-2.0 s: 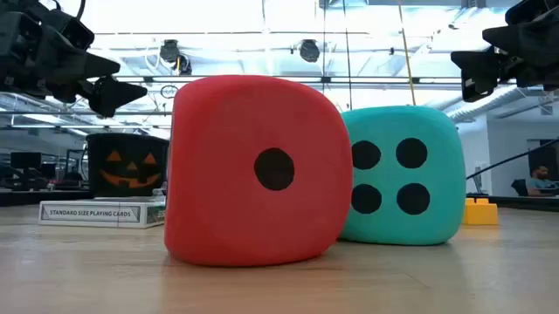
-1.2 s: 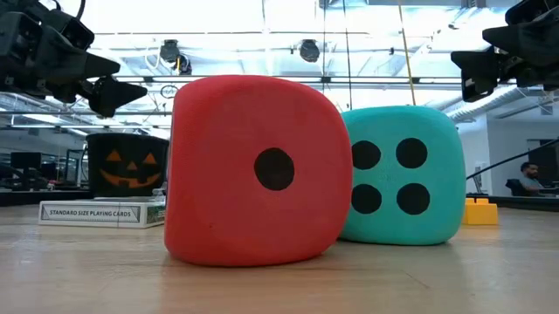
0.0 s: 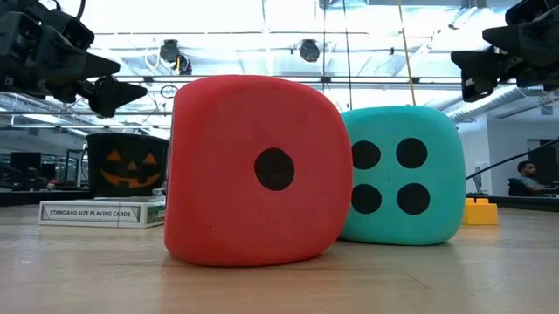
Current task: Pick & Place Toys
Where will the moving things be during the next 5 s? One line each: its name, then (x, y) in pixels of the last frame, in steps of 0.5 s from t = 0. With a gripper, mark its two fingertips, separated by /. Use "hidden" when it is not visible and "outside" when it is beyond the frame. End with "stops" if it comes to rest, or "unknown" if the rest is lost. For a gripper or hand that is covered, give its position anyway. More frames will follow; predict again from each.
playing card box: (107, 213) (107, 213) (107, 213) (107, 213) (107, 213) (107, 213) (107, 213) (107, 213) (94, 216) (77, 219) (73, 219)
robot's left gripper: (146, 91)/(119, 69) (146, 91)/(119, 69) (146, 91)/(119, 69) (146, 91)/(119, 69) (148, 86)/(121, 66) (150, 62)/(124, 33) (157, 81)/(141, 46) (149, 156)/(127, 123) (156, 209)/(138, 181) (198, 152)/(176, 146) (199, 166)/(196, 162)

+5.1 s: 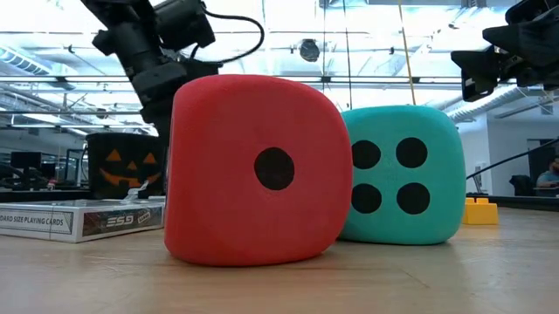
robot's left gripper: (199, 168)/(197, 158) (196, 188)/(184, 192) (190, 208)/(169, 209) (202, 208)/(178, 214) (251, 166)/(235, 175) (220, 211)/(213, 216) (168, 195)/(177, 187) (193, 178)/(190, 173) (203, 202)/(177, 214) (210, 192)/(184, 203) (214, 193)/(190, 203)

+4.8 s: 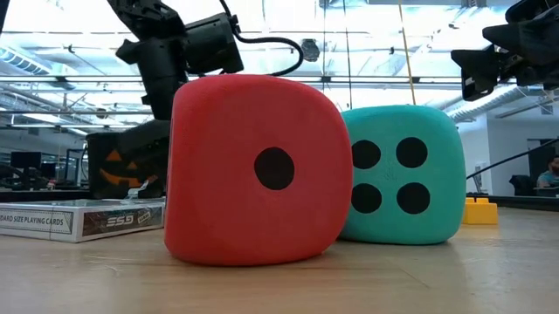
robot's left gripper: (215, 191)/(191, 203) (217, 200)/(197, 210) (213, 214)/(198, 225) (218, 174)/(215, 172) (211, 108)/(233, 101) (210, 144)/(234, 139) (207, 170)/(233, 168) (218, 159)/(236, 159) (231, 99)/(235, 86) (189, 131)/(187, 130) (159, 213)/(158, 213)

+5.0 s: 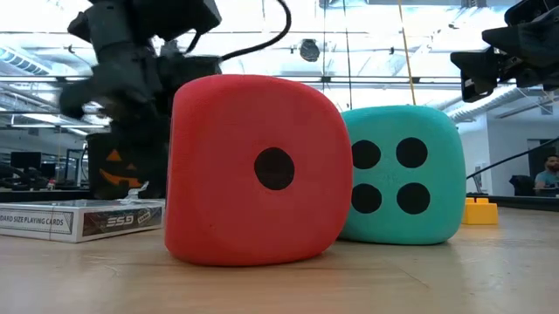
small white toy: hidden hidden (146, 204) (146, 204) (145, 204) (146, 200) (161, 178) hidden hidden hidden hidden
robot's left gripper: (159, 213)/(158, 213) (169, 191)/(166, 192) (174, 187)/(158, 193) (188, 186)/(177, 191) (189, 189)/(175, 193) (171, 214)/(140, 221) (173, 203)/(157, 209) (203, 108)/(217, 103) (212, 137)/(233, 136) (207, 180)/(228, 182) (207, 181)/(230, 185)

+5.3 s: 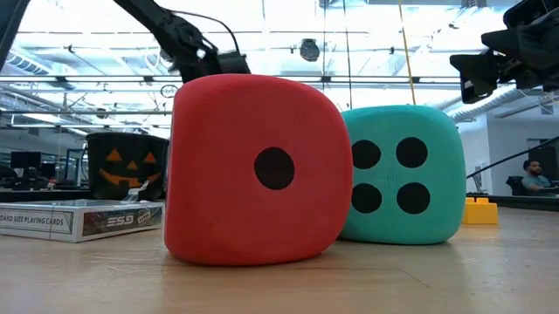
playing card box: (73, 219) (73, 219) (73, 219) (73, 219) (82, 216) (91, 212) (93, 211) (87, 212) (73, 213) stops
robot's left gripper: (212, 162)/(234, 164) (221, 98)/(240, 88) (226, 77)/(231, 62) (151, 78)/(91, 34) (106, 200)/(31, 233) (127, 179)/(95, 206) (135, 156)/(84, 156) (108, 197)/(55, 204) (105, 175)/(53, 171) (92, 198)/(39, 208) (99, 217)/(48, 233)

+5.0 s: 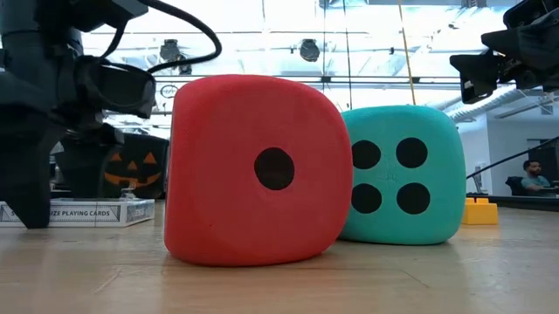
playing card box: (74, 213) (90, 210) (128, 194) (182, 112) hidden hidden hidden hidden hidden hidden hidden
robot's left gripper: (99, 217)/(48, 233) (109, 212)/(71, 229) (135, 184)/(128, 191) (208, 100)/(227, 89) (203, 121)/(224, 117) (209, 156)/(231, 157) (208, 164)/(235, 166) (223, 106)/(239, 98) (196, 49)/(202, 34) (173, 66)/(171, 46) (151, 61)/(135, 40)

